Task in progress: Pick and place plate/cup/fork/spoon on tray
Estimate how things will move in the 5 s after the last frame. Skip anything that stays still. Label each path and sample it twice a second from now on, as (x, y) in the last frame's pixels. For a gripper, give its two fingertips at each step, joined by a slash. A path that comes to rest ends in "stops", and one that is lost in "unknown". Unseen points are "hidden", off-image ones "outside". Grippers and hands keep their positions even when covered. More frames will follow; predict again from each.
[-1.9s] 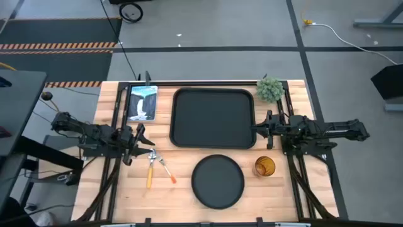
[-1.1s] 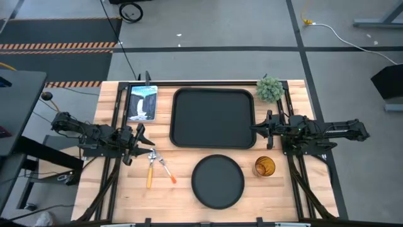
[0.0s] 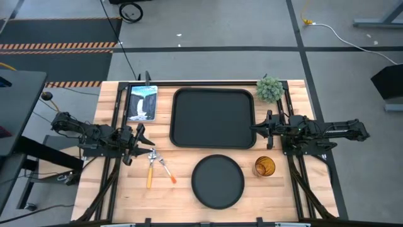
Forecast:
amber cup: (264, 167) (264, 167) (264, 167) (264, 167) (264, 167) (264, 167) (264, 167) (264, 166) (265, 162) (265, 158) (260, 141)
robot's right gripper: (250, 128)/(250, 127) (250, 125)/(250, 125) (258, 107)/(258, 106) (252, 116)/(252, 116) (249, 130)/(249, 130) (258, 142)/(258, 141) (261, 155)/(261, 150) (263, 160)/(263, 153) (263, 160)/(262, 157) (265, 156)/(264, 156) (260, 130)/(260, 130)

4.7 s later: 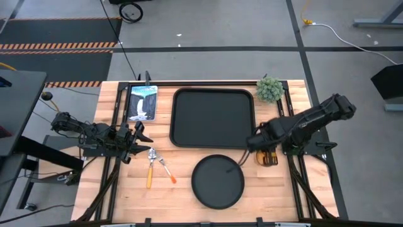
amber cup: (266, 157) (256, 130) (246, 102) (245, 97) stops
robot's right gripper: (266, 148)/(266, 148) (255, 115)/(255, 115) (249, 95)/(249, 95) (248, 90)/(248, 90) (249, 88)/(250, 86) (249, 90)/(251, 86) (246, 82)/(250, 77) (235, 82)/(238, 76) (217, 101)/(220, 95) (216, 134)/(219, 128) (219, 150)/(223, 144)

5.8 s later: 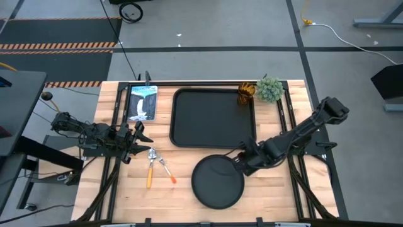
round black plate: (218, 182) (218, 182) (218, 182) (216, 178) (215, 174) (217, 163) (225, 140) (230, 126) stops
robot's right gripper: (239, 157)/(243, 154) (239, 166)/(245, 163) (237, 172)/(242, 169) (239, 171)/(240, 171) (238, 171)/(238, 171) (240, 153)/(240, 153) (249, 131)/(249, 131) (252, 126)/(252, 126) (252, 125)/(254, 126) (251, 127)/(256, 127) (250, 122)/(255, 122)

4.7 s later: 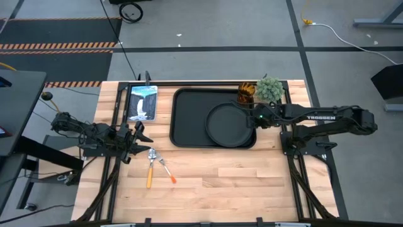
robot's left gripper: (153, 142)/(151, 148) (153, 142)/(151, 147) (153, 142)/(151, 147) (151, 155)/(147, 160) (156, 161)/(155, 164) (159, 165)/(159, 169) (164, 166)/(166, 170) (163, 166)/(167, 168) (160, 166)/(165, 167) (161, 168)/(167, 168) (161, 171)/(165, 171)
robot's right gripper: (251, 124)/(256, 124) (250, 123)/(255, 122) (248, 121)/(253, 119) (242, 110)/(247, 106) (241, 101)/(246, 96) (239, 104)/(243, 99) (236, 111)/(239, 105) (236, 116)/(238, 109) (235, 125)/(236, 118) (231, 139)/(231, 132) (231, 145)/(231, 137)

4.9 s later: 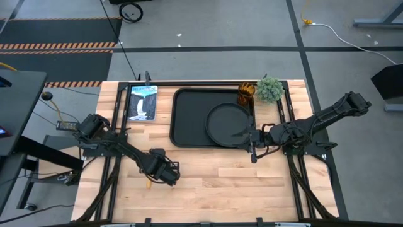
fork with orange handle: (166, 168) (160, 172) (161, 172) (176, 144) (186, 131) (193, 124) stops
robot's left gripper: (160, 170)/(165, 170) (162, 172)/(163, 172) (164, 171)/(165, 171) (178, 143)/(179, 143) (193, 123)/(193, 123) (193, 123)/(194, 123) (192, 126)/(195, 126) (172, 158)/(175, 158) (157, 166)/(157, 166) (150, 166)/(152, 166) (145, 166)/(149, 166)

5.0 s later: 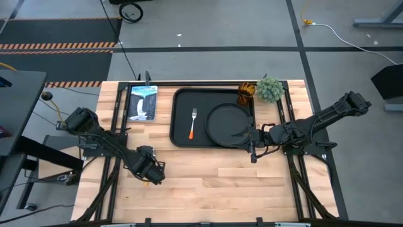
spoon with yellow handle: (149, 167) (149, 167) (149, 167) (149, 167) (154, 160) (166, 142) (178, 127) (183, 121) stops
robot's left gripper: (145, 166)/(149, 166) (147, 164)/(152, 164) (147, 165)/(152, 166) (149, 167)/(151, 167) (151, 162)/(153, 162) (163, 142)/(165, 142) (181, 119)/(183, 119) (183, 118)/(184, 118) (182, 119)/(186, 120) (192, 121)/(195, 125) (198, 137)/(199, 143)
robot's right gripper: (231, 145)/(231, 137) (231, 145)/(231, 137) (231, 146)/(231, 138) (231, 145)/(231, 138) (231, 145)/(231, 138) (231, 145)/(231, 137) (231, 145)/(231, 138) (231, 145)/(231, 138) (231, 144)/(231, 137) (236, 139)/(236, 131) (254, 129)/(254, 122)

